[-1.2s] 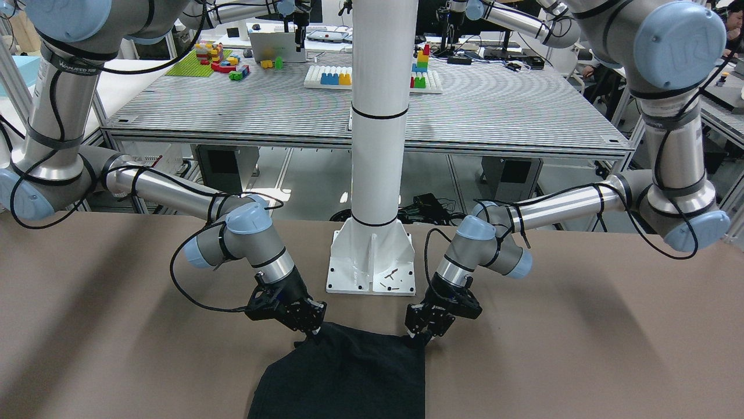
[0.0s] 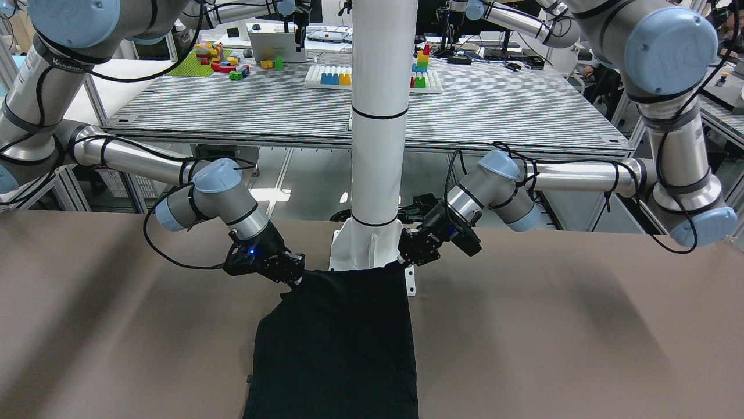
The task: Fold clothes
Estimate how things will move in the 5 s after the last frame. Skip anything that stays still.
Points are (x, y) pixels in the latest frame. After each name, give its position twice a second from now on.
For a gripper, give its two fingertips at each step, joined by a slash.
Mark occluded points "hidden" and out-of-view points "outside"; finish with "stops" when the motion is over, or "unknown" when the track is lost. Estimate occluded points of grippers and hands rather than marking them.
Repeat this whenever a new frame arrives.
black garment: (336, 350) (336, 358) (336, 367) (331, 393) (327, 401) (324, 406) stops
left gripper: (293, 287)/(299, 284) (290, 312)/(296, 308) (287, 339)/(293, 335) (279, 386)/(287, 382) (272, 404)/(284, 403) (271, 418)/(285, 418) (286, 418)/(302, 416) (297, 418)/(315, 416) (277, 418)/(298, 417) outside outside
right gripper: (400, 262)/(405, 267) (401, 285)/(405, 289) (402, 315)/(407, 318) (410, 395)/(418, 398) (418, 408)/(429, 409) (424, 418)/(438, 418) outside outside outside outside outside

